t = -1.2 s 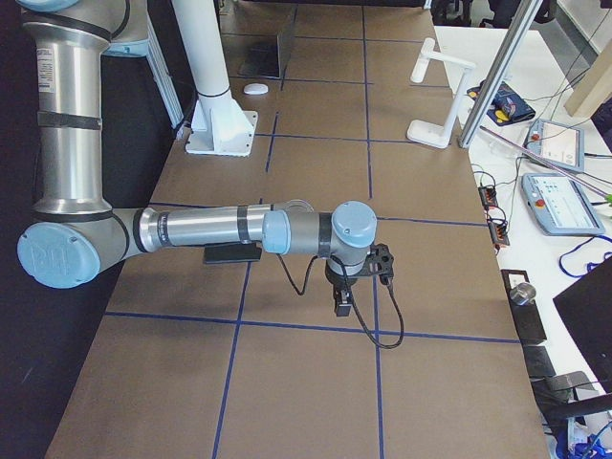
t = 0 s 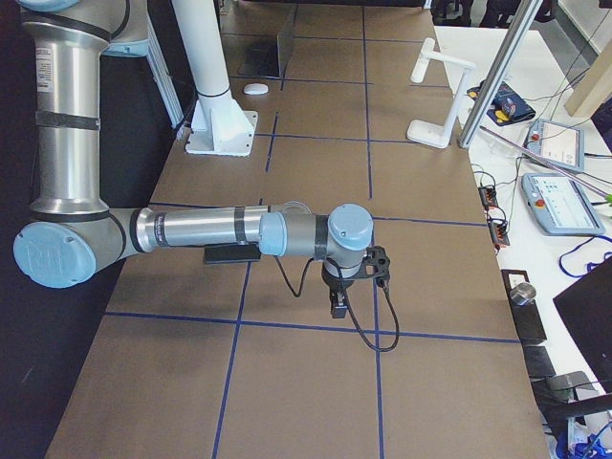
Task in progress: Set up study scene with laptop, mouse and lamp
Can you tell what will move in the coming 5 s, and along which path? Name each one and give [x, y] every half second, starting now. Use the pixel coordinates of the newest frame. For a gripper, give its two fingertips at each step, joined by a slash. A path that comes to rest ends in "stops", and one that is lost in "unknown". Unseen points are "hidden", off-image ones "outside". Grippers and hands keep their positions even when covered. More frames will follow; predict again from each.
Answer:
robot's left gripper: outside outside outside outside outside outside/[312, 2] outside/[308, 3] [286, 3]/[301, 10] [277, 11]/[293, 19] [277, 14]/[293, 21] [275, 16]/[292, 23]

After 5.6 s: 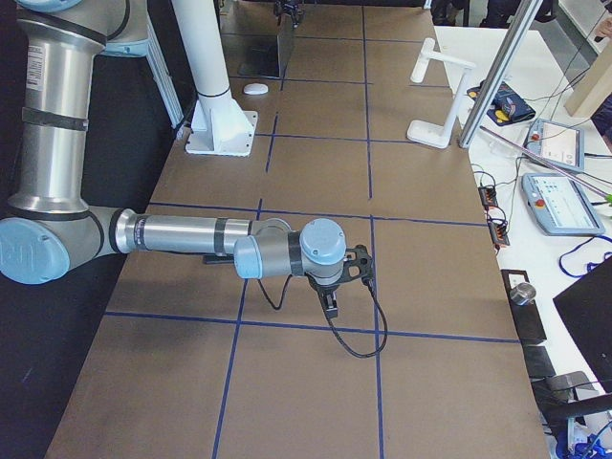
grey laptop: [271, 53] [286, 58] [301, 64] [317, 70] [334, 91] [341, 113] [346, 127] [354, 126] [360, 125] stops
robot's left gripper: [279, 26]/[292, 31] [288, 30]/[289, 30] [298, 26]/[299, 26] [330, 36]/[331, 36] [358, 54]/[359, 54] [365, 82]/[367, 82] [371, 96]/[372, 96] [376, 96]/[378, 96] [380, 92]/[383, 92] [374, 91]/[388, 90] [362, 76]/[378, 74]
robot's right gripper: [323, 277]/[330, 309] [323, 277]/[330, 309] [323, 277]/[330, 310] [321, 277]/[326, 310] [319, 279]/[324, 312] [318, 282]/[322, 315] [317, 285]/[321, 318] [317, 279]/[321, 312] [317, 278]/[321, 312] [317, 279]/[322, 312] [324, 273]/[326, 306]

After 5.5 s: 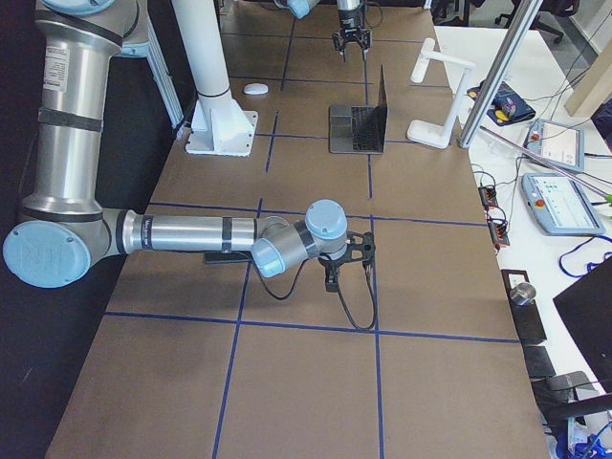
black mouse pad: [232, 251] [232, 251] [232, 251] [232, 251] [232, 251] [232, 251] hidden hidden hidden [309, 184] [323, 179]
robot's left gripper: [347, 62]/[364, 61] [335, 53]/[354, 54] [329, 47]/[345, 49] [328, 47]/[344, 49] [328, 47]/[344, 49] [327, 46]/[344, 48] stops
robot's right gripper: [335, 254]/[333, 284] [304, 227]/[298, 253] [269, 227]/[262, 251] [260, 236]/[253, 258] [256, 248]/[250, 268] [254, 249]/[248, 268] [251, 252]/[248, 263] [258, 242]/[258, 243] [288, 214]/[288, 215] [323, 191]/[323, 192] [355, 183]/[355, 184]

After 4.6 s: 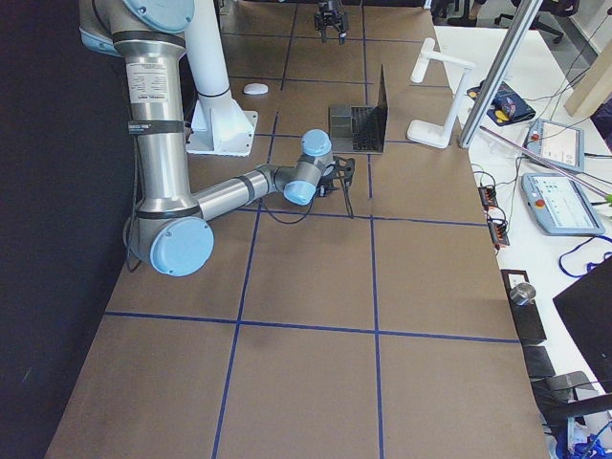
black mouse pad: [309, 184] [326, 179] [342, 174] [352, 173] stops
robot's left gripper: [325, 43]/[342, 44] [325, 42]/[341, 44] [325, 42]/[341, 44] [321, 42]/[334, 47] [296, 53]/[302, 64] [273, 64]/[274, 77] [268, 78]/[270, 90] [261, 82]/[264, 93] [257, 82]/[259, 94] stops
robot's right gripper: [329, 190]/[329, 190] [358, 182]/[358, 183] [369, 178]/[368, 179] [371, 168]/[369, 180] [381, 161]/[375, 182] [382, 162]/[376, 184] [382, 162]/[376, 185] [382, 161]/[376, 183] [380, 158]/[375, 181] stops

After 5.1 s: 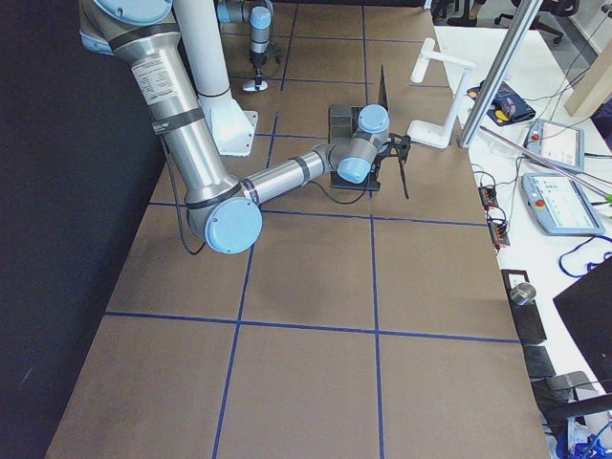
white mouse: [254, 86] [269, 97] [283, 108] [297, 119] [318, 140] [340, 164] [353, 173] stops
robot's left gripper: [256, 82]/[257, 90] [261, 84]/[261, 92] [276, 90]/[274, 97] [299, 115]/[297, 122] [323, 137]/[322, 145] [344, 159]/[344, 167] [355, 167]/[356, 177] [358, 167]/[359, 177] [358, 166]/[358, 177] [358, 162]/[359, 177] [356, 157]/[357, 172]
robot's right gripper: [380, 155]/[375, 178] [381, 158]/[376, 181] [385, 167]/[379, 191] [385, 181]/[380, 206] [384, 189]/[379, 215] [381, 196]/[375, 221] [380, 200]/[374, 225] [380, 199]/[374, 224] stops

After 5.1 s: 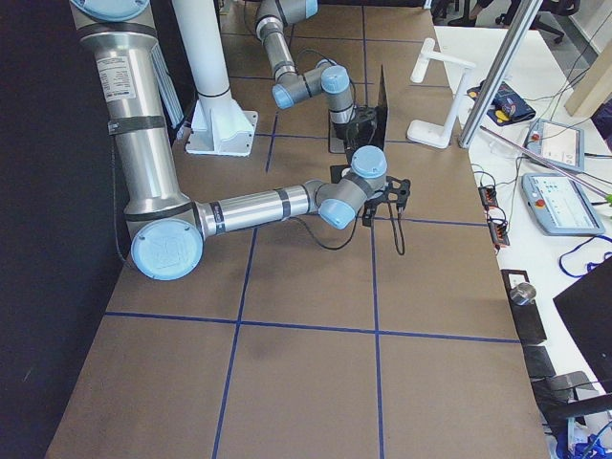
robot's left gripper: [353, 154]/[355, 169] [345, 134]/[346, 147] [348, 113]/[347, 124] [345, 92]/[342, 102] [345, 75]/[340, 85] [347, 52]/[341, 62] [353, 22]/[345, 33] [352, 2]/[348, 10] outside/[338, 4] stops
robot's right gripper: [377, 196]/[371, 222] [374, 209]/[369, 235] [370, 233]/[368, 262] [360, 256]/[362, 286] [340, 273]/[348, 305] [323, 276]/[332, 308] [323, 276]/[332, 309] [321, 287]/[329, 321] [326, 299]/[334, 332] [328, 292]/[337, 325] [323, 297]/[331, 330]

